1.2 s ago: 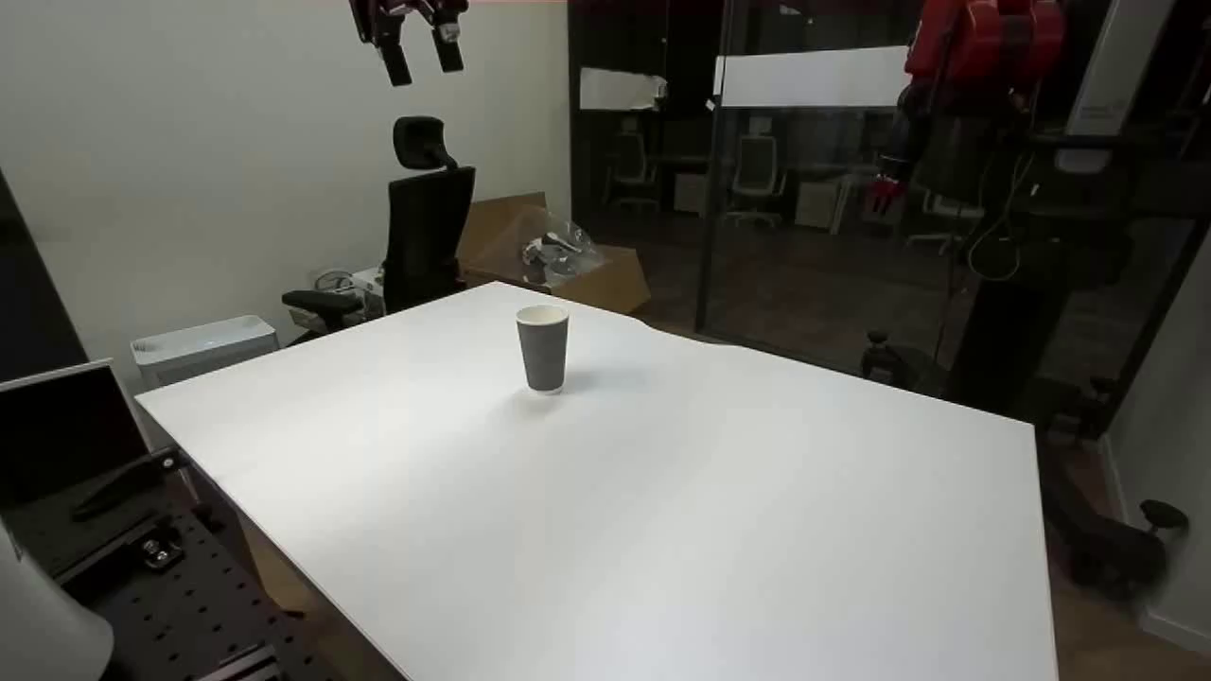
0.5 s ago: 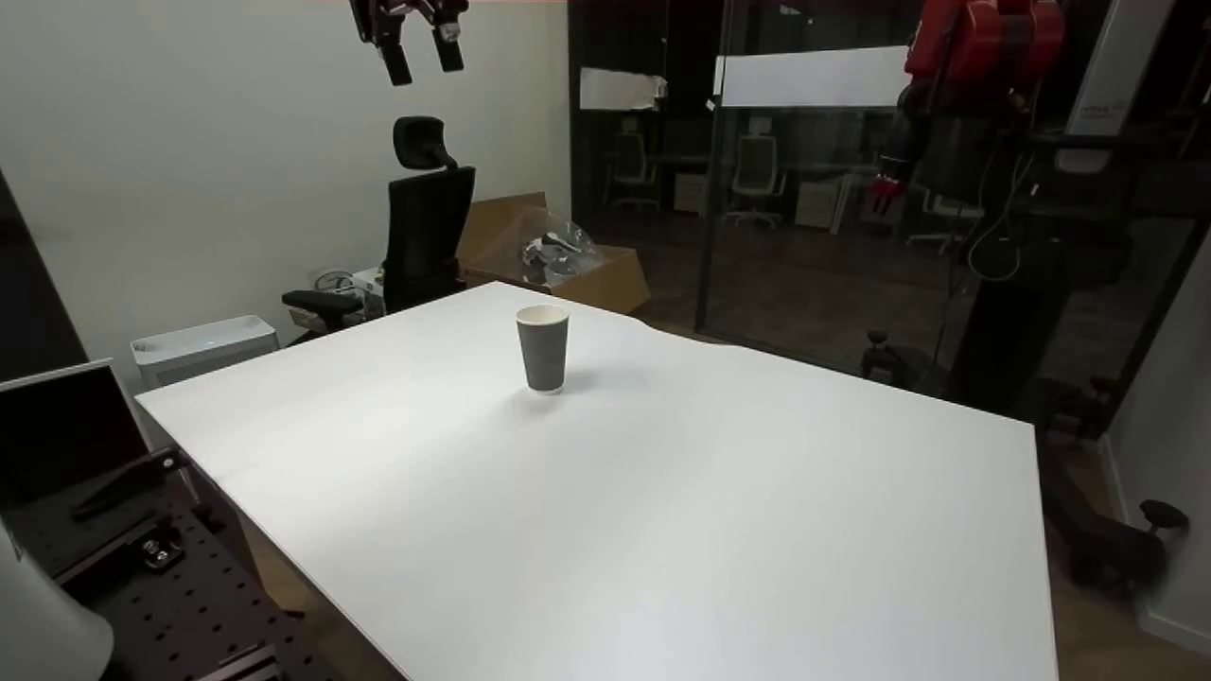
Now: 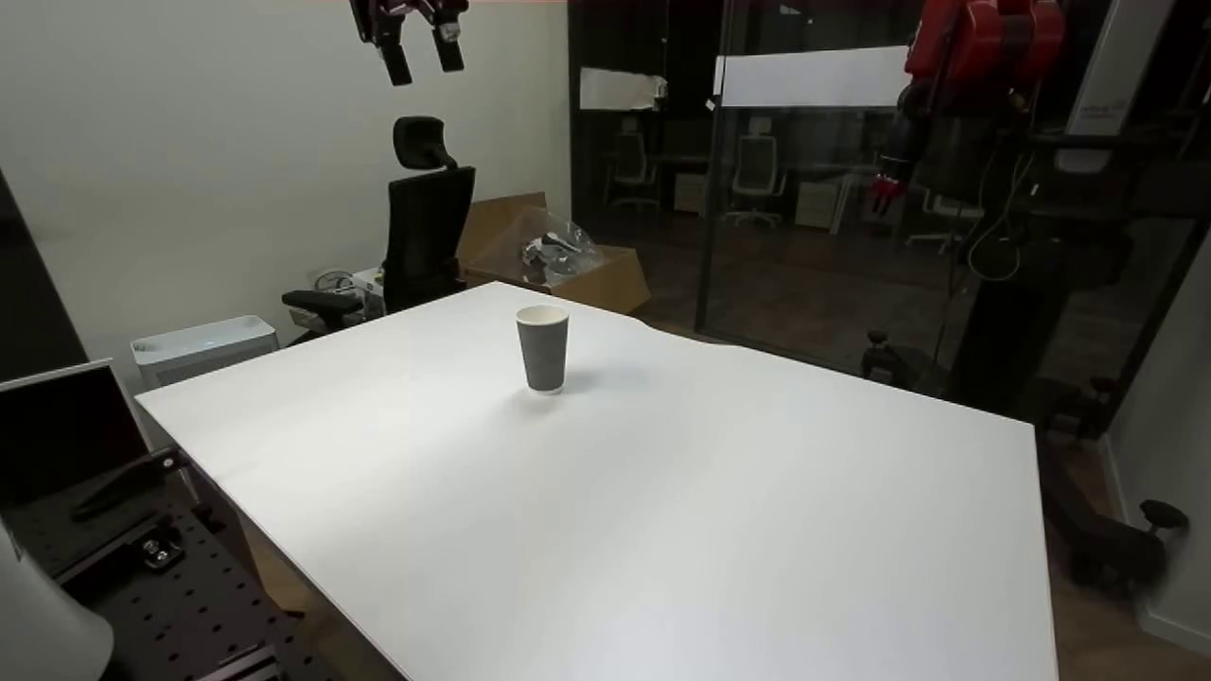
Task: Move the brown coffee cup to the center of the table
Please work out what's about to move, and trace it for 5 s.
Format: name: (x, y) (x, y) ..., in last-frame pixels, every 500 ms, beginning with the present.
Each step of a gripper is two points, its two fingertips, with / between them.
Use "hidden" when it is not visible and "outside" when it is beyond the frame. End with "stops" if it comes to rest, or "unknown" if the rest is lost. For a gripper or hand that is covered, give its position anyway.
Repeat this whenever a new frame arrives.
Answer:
gripper: (454, 69)/(407, 82) (530, 76)/(483, 78) (559, 186)/(518, 166) (585, 206)/(545, 190) (593, 250)/(554, 237) (594, 281)/(553, 273) (589, 289)/(549, 283) (584, 292)/(545, 285) (578, 298)/(539, 290) (576, 304)/(537, 295) (568, 329)/(529, 319)

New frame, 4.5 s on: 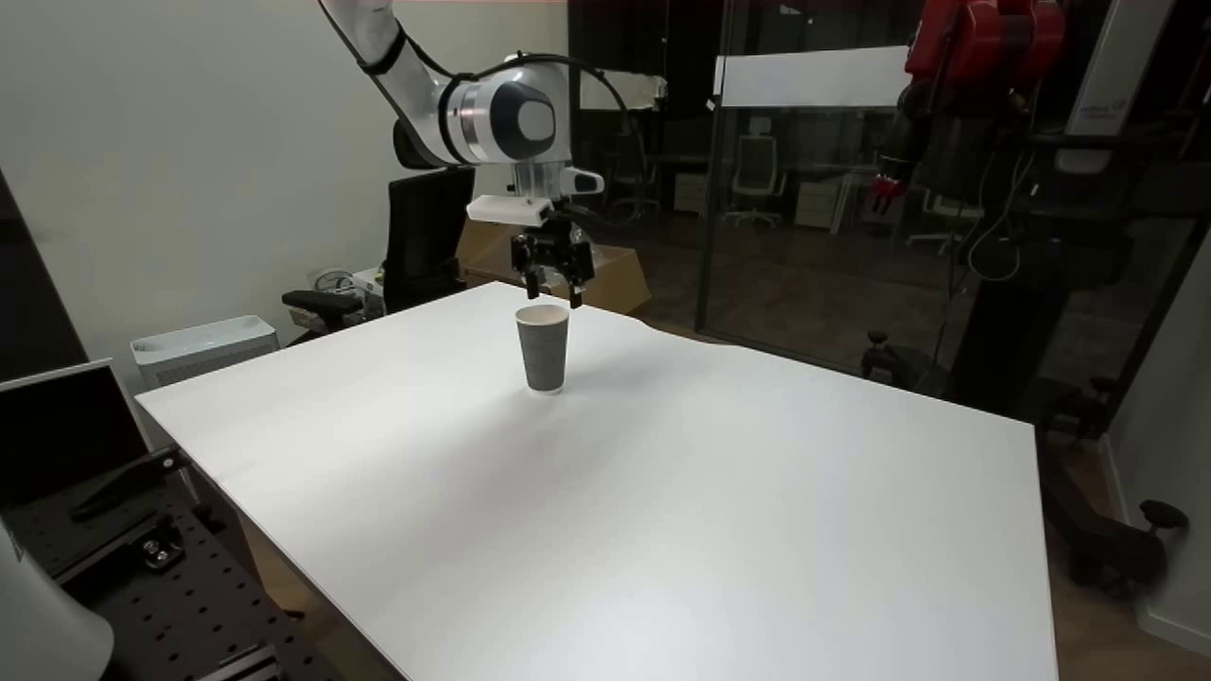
gray-brown paper coffee cup: (543, 348) (543, 348) (543, 348) (542, 348) (540, 348) (539, 348) (537, 348) (514, 357) (484, 373) stops
gripper: (576, 305)/(536, 296) (568, 330)/(529, 320) (574, 337)/(546, 329) (567, 337)/(559, 335) (560, 332)/(558, 332) (556, 333)/(555, 332) (556, 333)/(554, 332) (542, 338)/(541, 338) (488, 362)/(487, 361) (497, 366)/(496, 365) (498, 367)/(496, 366)

